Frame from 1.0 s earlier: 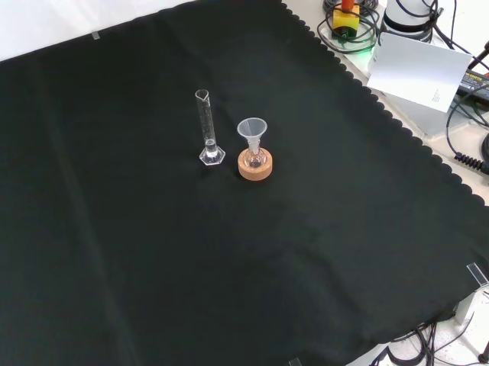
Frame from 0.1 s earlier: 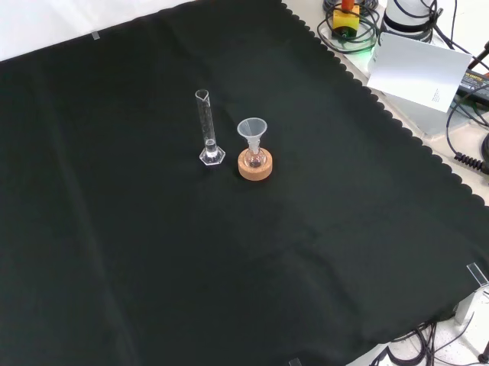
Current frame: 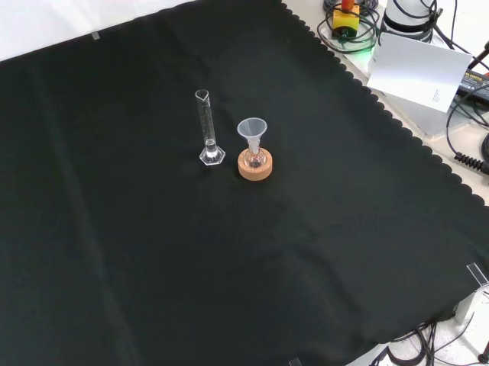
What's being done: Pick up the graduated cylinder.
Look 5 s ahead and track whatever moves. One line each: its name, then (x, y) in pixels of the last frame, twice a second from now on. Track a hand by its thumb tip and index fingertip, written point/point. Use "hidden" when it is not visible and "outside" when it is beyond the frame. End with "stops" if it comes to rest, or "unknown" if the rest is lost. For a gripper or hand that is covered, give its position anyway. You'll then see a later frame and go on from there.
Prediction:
white and black robot hand: outside outside outside outside (229, 51)/(182, 43) (224, 49)/(177, 40) (217, 45)/(169, 34) (224, 78)/(177, 73) (228, 97)/(182, 94) (226, 107)/(181, 105) (224, 117)/(179, 117)

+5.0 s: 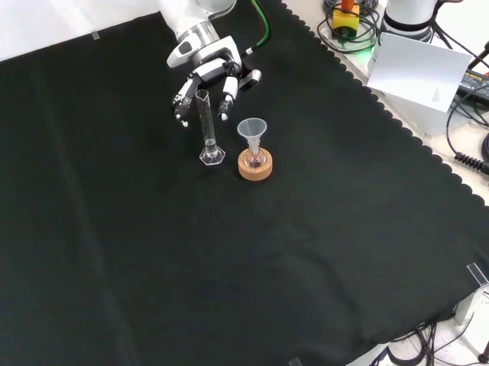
clear glass graduated cylinder: (207, 128) (207, 128) (207, 128) (207, 128) (206, 127) (206, 126) (206, 123) (206, 118) (206, 114) (209, 108) (213, 101)
white and black robot hand: (224, 117)/(179, 117) (226, 124)/(183, 123) (224, 127)/(189, 125) (222, 129)/(190, 127) (220, 130)/(193, 128) (217, 131)/(195, 130) (216, 130)/(196, 129) (217, 126)/(196, 126) (217, 122)/(196, 124) (221, 115)/(198, 116) (225, 109)/(200, 109)

